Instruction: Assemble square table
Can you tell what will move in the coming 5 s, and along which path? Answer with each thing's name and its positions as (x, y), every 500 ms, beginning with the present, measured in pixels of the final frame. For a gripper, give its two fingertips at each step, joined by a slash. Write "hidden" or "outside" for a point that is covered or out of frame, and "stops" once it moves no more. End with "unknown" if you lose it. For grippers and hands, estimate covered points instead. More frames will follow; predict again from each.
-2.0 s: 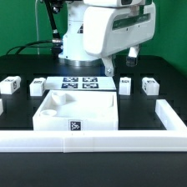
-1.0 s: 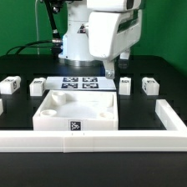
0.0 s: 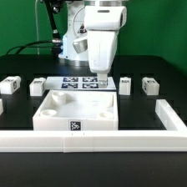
white square tabletop: (78, 111) (78, 111) (78, 111) (78, 111) (76, 111) (81, 111) (91, 112) (93, 113) (117, 117) (127, 118) (128, 119)
gripper: (103, 86)/(106, 77) (98, 90)/(99, 81) (90, 98)/(92, 88) (89, 103)/(92, 94) (90, 99)/(91, 98) (90, 99)/(91, 98) (101, 100)/(101, 99) (102, 100)/(102, 100) (121, 103)/(120, 102) (129, 106)/(128, 105) (129, 108)/(127, 103)

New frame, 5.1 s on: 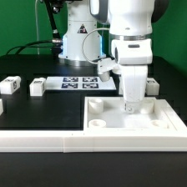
gripper: (129, 110)/(127, 102) (130, 112)/(126, 100) (136, 88)/(138, 80) (135, 84)/(142, 77) (136, 80)/(155, 75) (137, 79)/(161, 76) (142, 79)/(167, 77) (139, 79)/(164, 77) (140, 76)/(164, 74) (139, 76)/(163, 75) (141, 79)/(165, 77)

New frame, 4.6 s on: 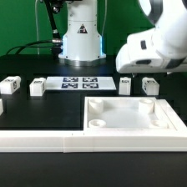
white table leg: (150, 86) (150, 86) (150, 86) (151, 86) (152, 86) (150, 78) (152, 70) (154, 62) (157, 60) (160, 62) (161, 63)
gripper: (138, 75)/(162, 75) (142, 79)/(166, 77) (141, 83)/(163, 81) (141, 84)/(159, 84) (145, 84)/(155, 84) (144, 80)/(154, 79) (144, 61)/(155, 61) (146, 61)/(158, 60) (148, 61)/(161, 59) (149, 60)/(163, 58) (151, 65)/(166, 62)

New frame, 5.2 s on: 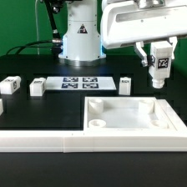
white table leg: (160, 63) (158, 77) (160, 84) (161, 97) (164, 101) (164, 100) (161, 101) (161, 105) stops
gripper: (151, 65)/(165, 63) (149, 80)/(164, 78) (149, 85)/(165, 83) (151, 100)/(166, 98) (154, 100)/(170, 98) (154, 99)/(170, 97) (149, 103)/(164, 101) (151, 107)/(166, 105) (149, 108)/(169, 105) (142, 109)/(175, 104) (140, 89)/(176, 85)

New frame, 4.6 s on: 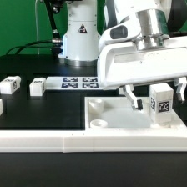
gripper: (142, 108)/(175, 104) (138, 88)/(174, 84) (143, 94)/(178, 88) (145, 97)/(180, 90) (142, 98)/(178, 91) (150, 96)/(171, 92) (152, 96)/(168, 93) (153, 94)/(169, 95) (157, 92)/(170, 96) (153, 91)/(176, 98) (147, 95)/(183, 97)

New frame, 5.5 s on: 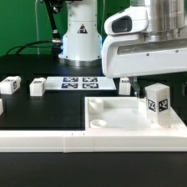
gripper: (145, 97)/(183, 94) (146, 100)/(177, 92) (153, 98)/(167, 94) (152, 98)/(167, 95) (153, 96)/(169, 98) (155, 95)/(168, 99) (152, 94)/(172, 100) (145, 95)/(182, 98) (143, 97)/(180, 95) (145, 100)/(176, 93) (147, 100)/(168, 93)

